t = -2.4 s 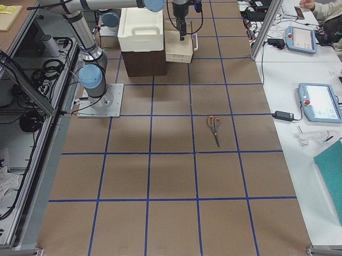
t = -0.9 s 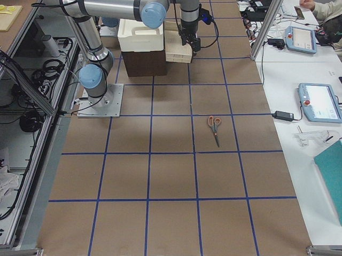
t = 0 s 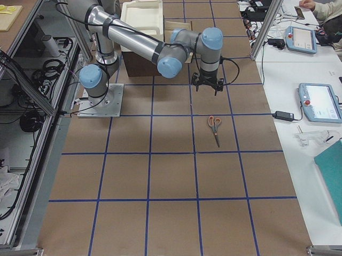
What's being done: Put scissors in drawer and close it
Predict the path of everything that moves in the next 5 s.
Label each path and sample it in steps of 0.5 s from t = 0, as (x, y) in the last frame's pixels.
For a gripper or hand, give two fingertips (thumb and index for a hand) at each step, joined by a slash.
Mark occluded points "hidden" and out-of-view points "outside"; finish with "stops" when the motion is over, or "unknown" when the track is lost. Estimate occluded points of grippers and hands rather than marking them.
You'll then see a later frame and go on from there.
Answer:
orange-handled scissors: (215, 128) (215, 128) (215, 128) (215, 128) (215, 128) (215, 128) (215, 128) (215, 127) (214, 123) (213, 107) (211, 84)
robot's right gripper: (198, 91)/(215, 95) (205, 115)/(222, 116) (209, 125)/(224, 124) (211, 129)/(226, 127) (209, 131)/(224, 129) (208, 131)/(222, 130) (207, 131)/(221, 130) (208, 133)/(217, 133) (211, 130)/(215, 130) (214, 118)/(218, 118) (209, 89)/(213, 89)

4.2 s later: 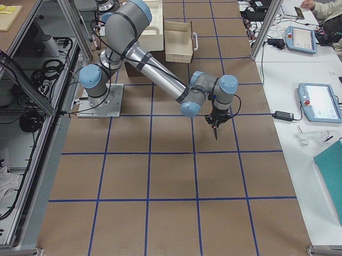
orange-handled scissors: (214, 121) (212, 98) (209, 76) (202, 55) (195, 34) (188, 28) (182, 28) (180, 34) (178, 42) stops
robot's right gripper: (213, 127)/(216, 126) (212, 108)/(216, 107) (206, 77)/(210, 77) (202, 58)/(205, 57) (195, 40)/(198, 40) (184, 29)/(187, 29) (178, 32)/(180, 32) (177, 34)/(180, 34) (177, 35)/(180, 36) (175, 29)/(187, 32) (183, 25)/(191, 35)

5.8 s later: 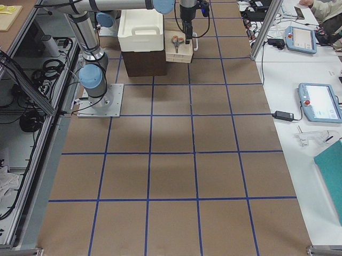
wooden drawer with white handle: (179, 42) (179, 42) (179, 42) (179, 42) (178, 42) (173, 42) (168, 41) (163, 41) (160, 41) (156, 40) (154, 40)
robot's left gripper: outside/(189, 1) (195, 11)/(198, 18) (199, 24)/(202, 32) (203, 32)/(205, 40) (202, 38)/(203, 46) (197, 38)/(198, 47) (192, 37)/(192, 45) (181, 36)/(181, 44) (171, 33)/(170, 42) (177, 31)/(175, 39) (187, 16)/(185, 24)

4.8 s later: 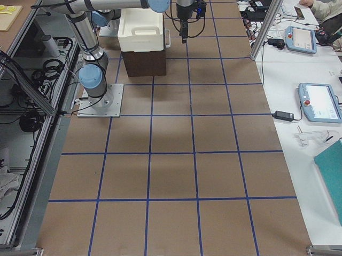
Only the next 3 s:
human hand: (304, 4)/(299, 3) outside outside outside outside outside (321, 7)/(318, 5)
robot's left gripper: (182, 27)/(181, 35) (184, 2)/(183, 10) outside outside stops

